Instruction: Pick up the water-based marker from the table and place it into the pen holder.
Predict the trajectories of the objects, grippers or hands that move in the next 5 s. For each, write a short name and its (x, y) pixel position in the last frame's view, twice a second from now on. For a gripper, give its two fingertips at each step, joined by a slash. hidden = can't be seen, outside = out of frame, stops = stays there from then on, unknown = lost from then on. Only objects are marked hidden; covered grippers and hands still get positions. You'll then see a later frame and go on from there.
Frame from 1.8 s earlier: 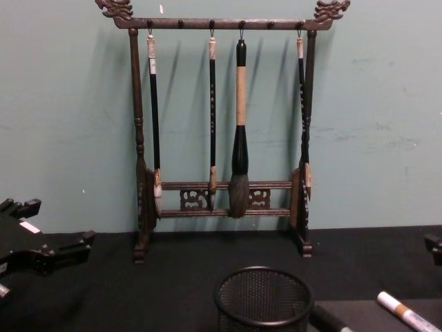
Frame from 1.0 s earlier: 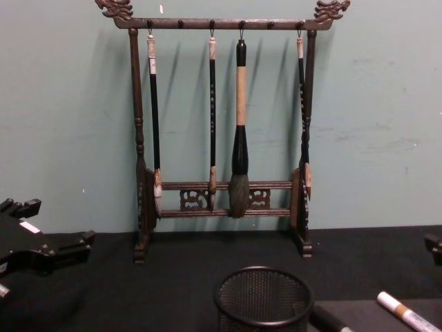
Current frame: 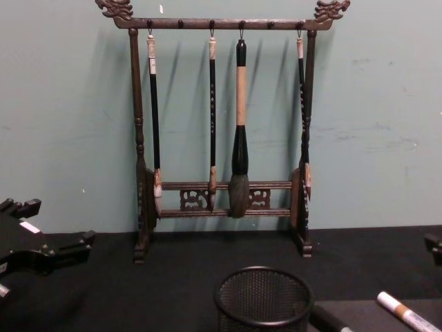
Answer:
robot's right gripper: (432, 241)/outside (431, 244)/outside (410, 261)/outside (384, 290)/(425, 265) (379, 310)/(418, 284) (385, 324)/(424, 298) (385, 327)/(425, 301) (385, 327)/(425, 301) (389, 323)/(420, 303) (400, 317)/(412, 309) (403, 315)/(411, 310)

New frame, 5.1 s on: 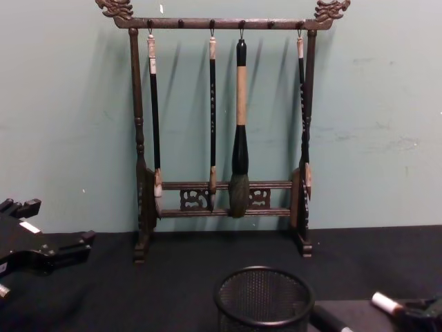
white marker with gold band: (413, 319) (379, 259) (345, 199) (281, 196) (253, 216) (246, 232) (243, 243) (242, 260) (245, 292) stops
robot's right gripper: (403, 313)/(410, 308) (384, 232)/(392, 227) (330, 162)/(339, 158) (252, 164)/(261, 160) (227, 187)/(236, 184) (221, 203)/(230, 200) (217, 213)/(227, 209) (216, 223)/(225, 219) (206, 225)/(231, 215) (200, 225)/(247, 207) (263, 181)/(310, 167)

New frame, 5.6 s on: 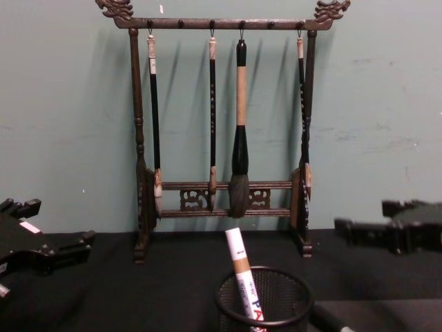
black marker with silver label: (348, 331) (348, 331) (348, 331) (348, 331) (348, 331) (348, 331) (348, 331) (348, 331) (349, 328) (352, 305) (339, 227)
robot's right gripper: (340, 226)/(385, 207) (345, 291)/(387, 264) (333, 323)/(372, 292) outside/(359, 303) outside/(356, 308) outside/(357, 312) outside/(357, 313) outside/(349, 319) outside/(345, 324) (332, 295)/(341, 288) (313, 206)/(324, 200)

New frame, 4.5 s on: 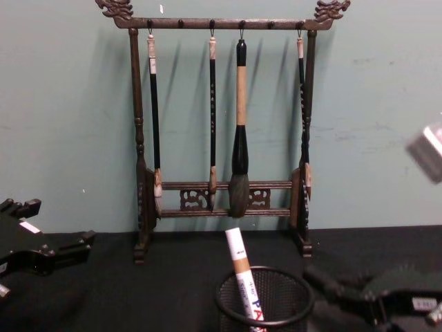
white marker with gold band: (248, 290) (248, 290) (248, 290) (248, 290) (250, 290) (252, 291) (255, 292) stops
black marker with silver label: (352, 305) (339, 227) (283, 196) (257, 219) (246, 239) (245, 251) (244, 273) (242, 297) stops
robot's right gripper: (332, 295)/(341, 288) (313, 206)/(324, 200) (258, 172)/(270, 167) (228, 197)/(240, 192) (221, 213)/(234, 208) (220, 229)/(233, 224) (221, 230)/(234, 224) (207, 234)/(243, 218) (218, 216)/(269, 196) (316, 182)/(366, 168) (367, 240)/(418, 222)

